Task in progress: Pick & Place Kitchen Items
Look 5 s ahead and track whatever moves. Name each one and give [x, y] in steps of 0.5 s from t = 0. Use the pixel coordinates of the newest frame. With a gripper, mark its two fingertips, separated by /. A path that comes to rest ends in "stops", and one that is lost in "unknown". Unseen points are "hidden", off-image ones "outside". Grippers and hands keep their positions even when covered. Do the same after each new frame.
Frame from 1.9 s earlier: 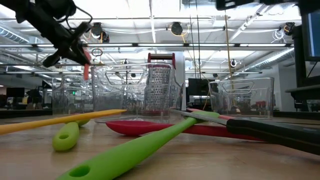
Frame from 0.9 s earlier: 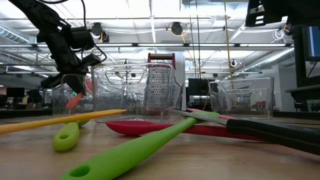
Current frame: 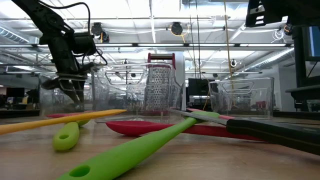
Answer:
robot's left gripper: [80, 102]/[84, 101] [99, 78]/[104, 73] [104, 34]/[106, 27] [96, 26]/[98, 17] [92, 23]/[92, 9] [66, 65]/[64, 51] [63, 95]/[60, 82] [61, 99]/[58, 87] [48, 91]/[43, 77] [57, 102]/[55, 93] [51, 148]/[49, 146]

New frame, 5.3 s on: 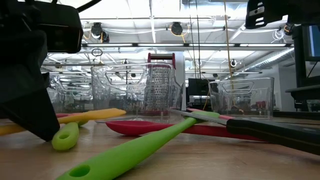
yellow spatula: [57, 120] [48, 118] [51, 120] [51, 120] [52, 118] [57, 67] [65, 19] [72, 12] [74, 34] [73, 50] [75, 63]
robot's left gripper: [49, 149]/[48, 146] [55, 80]/[52, 73] [44, 99]/[45, 96] [39, 122]/[39, 124] [42, 147]/[43, 150] [44, 84]/[44, 83] outside [83, 15]/[84, 15] [80, 37]/[80, 37] [75, 50]/[75, 50] [83, 65]/[83, 65]
robot's right gripper: outside outside outside outside outside outside outside outside outside [265, 10]/[253, 12] [264, 29]/[253, 29]

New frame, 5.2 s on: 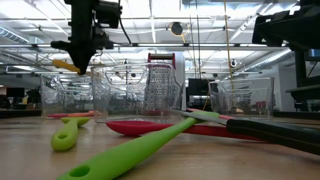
yellow spatula: [76, 69] [76, 75] [74, 90] [74, 105] stops
robot's left gripper: [81, 73]/[81, 73] [78, 78]/[78, 78] [74, 95]/[74, 95] [76, 106]/[77, 106] [75, 106]/[79, 106] [82, 87]/[92, 86] [85, 39]/[91, 35] [60, 25]/[64, 19] [21, 46]/[27, 41] outside outside

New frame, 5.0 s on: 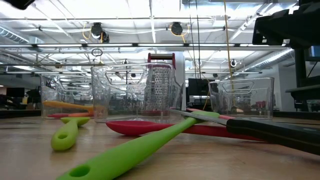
lime green spoon: [69, 131] [69, 131] [69, 131] [69, 131] [69, 131] [69, 131] [71, 131] [69, 132] [70, 132] [73, 124] [76, 114]
robot's left gripper: outside [60, 56]/[58, 55] [69, 101]/[58, 106] [82, 105]/[70, 110] [87, 108]/[75, 113] [83, 115]/[71, 120] [89, 119]/[77, 124] [84, 137]/[71, 142] [81, 134]/[67, 140] [74, 137]/[70, 139] [68, 117]/[66, 118]
robot's right gripper: [267, 22]/[257, 24] [266, 14]/[256, 16] [247, 20]/[241, 22] [240, 28]/[235, 29] stops

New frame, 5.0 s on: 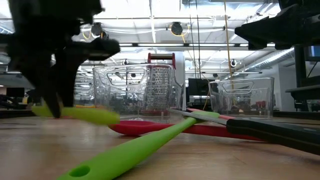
lime green spoon: [76, 114] [101, 51] [116, 30] [124, 38] [132, 40] [134, 29] [133, 48] [137, 51] [143, 50] [150, 48] [162, 39]
robot's left gripper: [68, 117]/[66, 118] [85, 66]/[83, 66] [127, 35]/[127, 35] [130, 41]/[130, 41] [133, 45]/[134, 45] [130, 37]/[130, 37] [122, 63]/[121, 63] [128, 60]/[127, 60] [131, 60]/[131, 60] [139, 57]/[139, 57] [151, 48]/[150, 48]
robot's right gripper: [240, 27]/[235, 29] [240, 25]/[235, 27] outside outside outside [179, 4]/[176, 8] [175, 9]/[172, 21] [174, 27]/[171, 42] [171, 33]/[167, 53] [171, 32]/[168, 53] [177, 23]/[171, 49]

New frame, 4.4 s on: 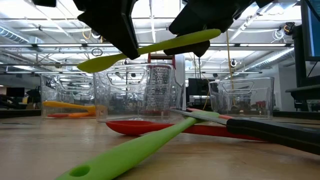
lime green spoon: [147, 50] [159, 41] [165, 35] [161, 34] [157, 33] [165, 26] [185, 22] [216, 18] [232, 26] [239, 58] [247, 84]
robot's left gripper: [138, 58]/[138, 58] [148, 50]/[148, 50] [153, 45]/[153, 45] [152, 41]/[152, 42] [153, 34]/[150, 39] [150, 5]/[148, 4] [124, 0]/outside [108, 2]/[108, 3] [100, 22]/[101, 25] [101, 16]/[103, 19] [101, 13]/[103, 15]
robot's right gripper: [169, 35]/[166, 54] [176, 24]/[170, 50] [174, 28]/[171, 41] [176, 37]/[175, 41] [178, 36]/[177, 40] [185, 35]/[184, 38] [203, 40]/[202, 43] [216, 15]/[217, 16] [233, 21]/[235, 22] [249, 64]/[251, 64] [248, 83]/[250, 84]

